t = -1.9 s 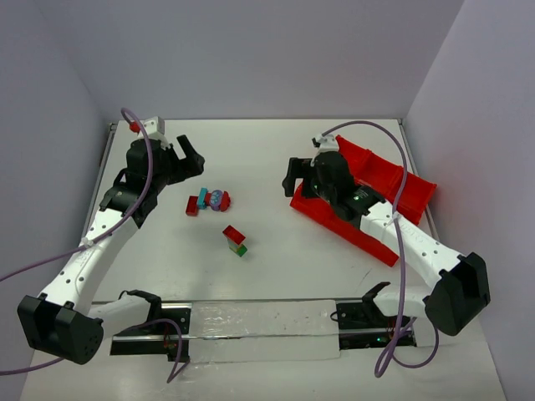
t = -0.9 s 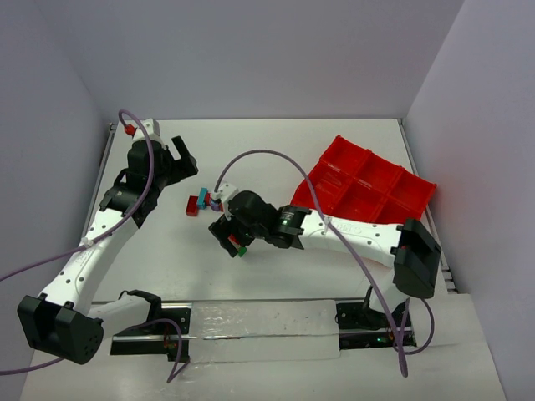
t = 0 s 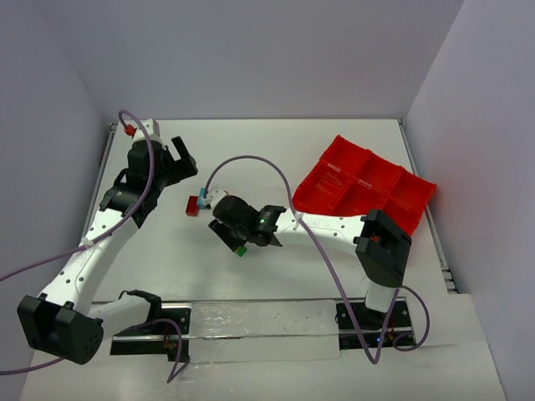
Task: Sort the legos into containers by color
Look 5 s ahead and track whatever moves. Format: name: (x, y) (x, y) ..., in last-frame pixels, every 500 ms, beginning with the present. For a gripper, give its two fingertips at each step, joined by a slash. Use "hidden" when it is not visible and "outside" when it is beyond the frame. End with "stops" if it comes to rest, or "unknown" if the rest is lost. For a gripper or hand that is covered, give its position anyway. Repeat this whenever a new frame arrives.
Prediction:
green square lego: hidden hidden hidden hidden hidden hidden (247, 218) (244, 215) (242, 211) stops
light blue square lego: hidden hidden hidden hidden hidden hidden (243, 224) (240, 220) (237, 217) stops
yellow square lego: hidden hidden hidden hidden hidden hidden (239, 230) (236, 227) (232, 223) stops
green sloped lego: (240, 250) (239, 250) (240, 249) (240, 249) (240, 246) (239, 242) (237, 238) (234, 234) (231, 231) stops
robot's left gripper: (166, 170)/(193, 160) (166, 170)/(193, 160) (165, 169)/(192, 159) (165, 169)/(192, 160) (185, 173)/(211, 169) (220, 182)/(231, 191) (228, 193)/(229, 206) (235, 196)/(236, 205) (239, 199)/(239, 206) (240, 202)/(240, 210) (240, 205)/(240, 208)
robot's right gripper: (228, 241)/(237, 230) (228, 238)/(235, 231) (228, 239)/(237, 230) (230, 239)/(238, 231) (239, 216)/(247, 210) (246, 218)/(250, 211) (249, 213)/(251, 207) (243, 209)/(245, 204) (241, 207)/(243, 203) stops

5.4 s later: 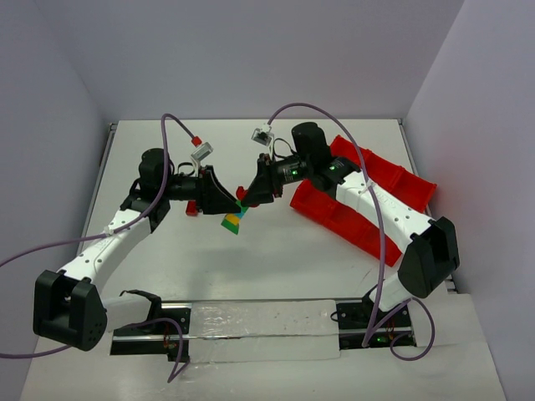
red rounded lego: (247, 197) (248, 191) (249, 184) (268, 169) (283, 167) (285, 172) (285, 175) (284, 175) (263, 187) stops
green square lego: (242, 206) (242, 199) (242, 192) (262, 176) (279, 173) (282, 178) (281, 181) (280, 182) (257, 194) (256, 196) (255, 198)
light blue square lego: (237, 213) (237, 212) (237, 211) (230, 197) (220, 200) (214, 207) (213, 212) stops
yellow square lego: (232, 219) (232, 218) (232, 218) (228, 203) (221, 206) (217, 213) (216, 217) stops
green sloped lego: (230, 226) (229, 225) (229, 225) (226, 210) (220, 213) (218, 220) (218, 224) stops
robot's left gripper: (240, 204)/(240, 208) (239, 202)/(240, 205) (239, 203)/(239, 207) (230, 187)/(235, 188) (212, 201)/(219, 199) (209, 208)/(216, 204) (210, 213)/(218, 209) (201, 195)/(221, 187) (239, 186)/(247, 190) (246, 196)/(246, 204) (250, 197)/(249, 204)
robot's right gripper: (241, 202)/(243, 198) (241, 198)/(242, 194) (242, 187)/(243, 185) (259, 168)/(267, 167) (282, 169)/(291, 168) (282, 177)/(291, 177) (282, 178)/(291, 177) (280, 179)/(289, 178) (257, 190)/(260, 187) (257, 195)/(258, 190) (255, 196)/(256, 191)

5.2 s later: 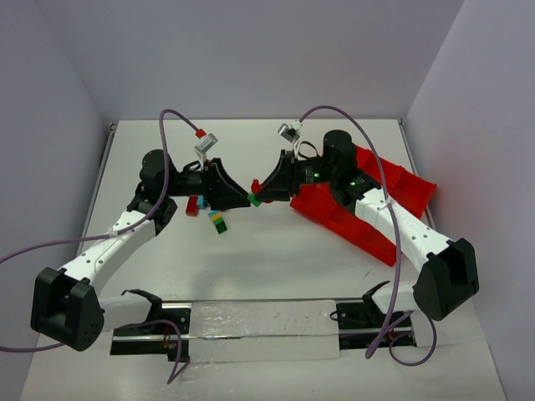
red rounded lego: (262, 191) (260, 192) (259, 193) (258, 194) (261, 191) (274, 177) (306, 156) (322, 162) (324, 176) (327, 189) (327, 191)
green square lego: (255, 199) (253, 200) (253, 200) (252, 202) (251, 204) (249, 204) (246, 197) (242, 189) (240, 188) (238, 188) (242, 186)
robot's left gripper: (251, 196)/(250, 202) (251, 196)/(251, 201) (252, 197)/(252, 200) (250, 199)/(250, 202) (250, 199)/(250, 202) (247, 203)/(248, 207) (244, 195)/(247, 198) (238, 186)/(243, 188) (233, 186)/(239, 187) (233, 187)/(239, 188) (239, 187)/(244, 188)
robot's right gripper: (255, 196)/(255, 192) (252, 197)/(253, 193) (252, 198)/(252, 193) (251, 197)/(252, 190) (252, 196)/(252, 191) (264, 178)/(267, 174) (308, 153)/(317, 153) (319, 164)/(329, 164) (323, 169)/(333, 170) (318, 175)/(334, 177) (311, 169)/(329, 171)

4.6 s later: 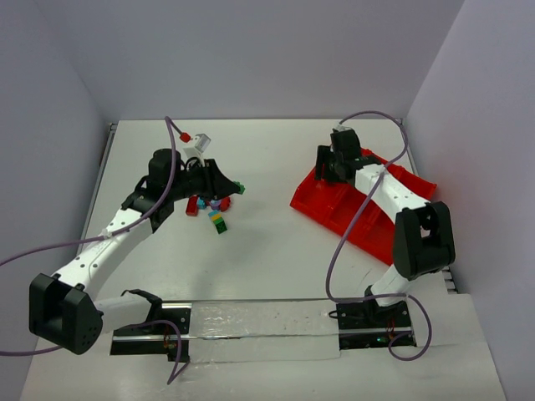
green square lego: (237, 188) (243, 187) (275, 186) (335, 180) (357, 192) (362, 200) stops
robot's left gripper: (233, 187)/(239, 187) (241, 188)/(246, 189) (261, 172)/(264, 174) (338, 185)/(344, 185) (356, 196)/(363, 195) (347, 193)/(364, 192) (276, 173)/(296, 170) (172, 175)/(190, 161) (160, 175)/(178, 160) (165, 177)/(182, 161) (167, 177)/(184, 162)
robot's right gripper: (317, 176)/(336, 178) (305, 168)/(322, 169) (285, 174)/(298, 167) (364, 138)/(394, 138) (372, 140)/(403, 143) (367, 141)/(398, 143) (337, 147)/(364, 146) (231, 225)/(252, 214) (215, 231)/(234, 219) (215, 226)/(227, 218) (215, 223)/(223, 219)

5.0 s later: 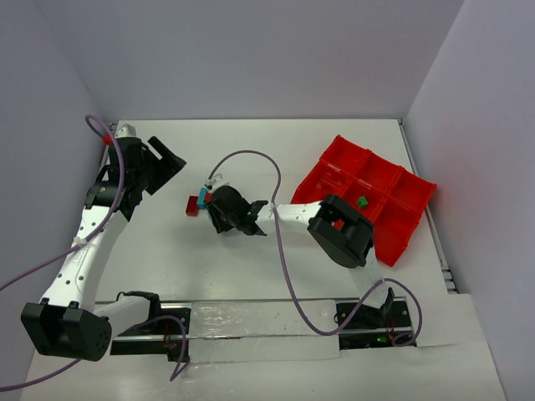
light blue square lego: hidden (232, 210) (243, 206) (241, 211) (239, 206) (237, 202) (236, 196) (235, 189) (235, 184) (234, 183) (235, 180)
yellow square lego: hidden (237, 214) (251, 210) (249, 213) (247, 209) (244, 204) (243, 198) (242, 191) (242, 185) (242, 184) (243, 181)
green sloped lego: hidden (242, 219) (257, 215) (257, 218) (263, 215) (268, 211) (291, 207) (329, 202) (353, 200) (351, 204) (350, 206)
robot's left gripper: (167, 177)/(184, 162) (186, 175)/(203, 166) (224, 187)/(228, 191) (237, 200)/(238, 207) (252, 212)/(251, 217) (253, 211)/(253, 215) (241, 201)/(242, 204) (242, 191)/(244, 194) (241, 186)/(244, 188) (243, 184)/(245, 186) (243, 188)/(244, 191)
robot's right gripper: (215, 223)/(223, 219) (246, 206)/(253, 202) (252, 215)/(255, 209) (252, 218)/(254, 212) (251, 218)/(253, 212) (255, 215)/(256, 210) (278, 200)/(283, 197) (352, 184)/(362, 187) (348, 186)/(368, 194) (315, 174)/(331, 175) (267, 188)/(274, 179)

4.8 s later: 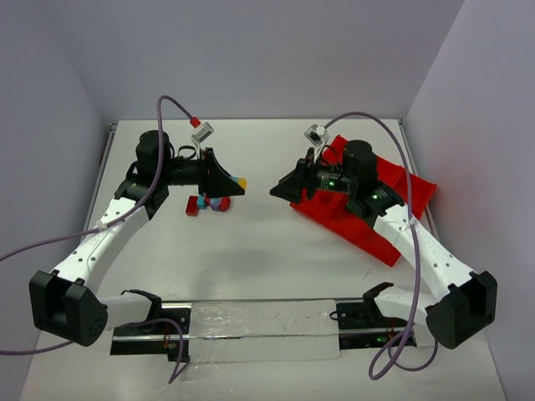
light blue square lego: (234, 182) (238, 175) (240, 172) (240, 173) (240, 174) (239, 174) (239, 175) (242, 175) stops
yellow square lego: (242, 184) (246, 175) (247, 171) (248, 173) (248, 174) (247, 174) (247, 175) (248, 175) (251, 174) stops
robot's left gripper: (243, 187)/(244, 190) (248, 180)/(248, 179) (251, 175)/(251, 171) (251, 177)/(252, 173) (250, 178)/(251, 174) (250, 179)/(251, 175) (247, 180)/(250, 173) (245, 180)/(247, 176) (242, 179)/(245, 174) stops
robot's right gripper: (270, 190)/(279, 181) (267, 193)/(277, 176) (264, 200)/(272, 176) (251, 193)/(256, 166) (243, 185)/(245, 161) (243, 181)/(244, 167) (243, 181)/(244, 168) (244, 181)/(246, 168) stops

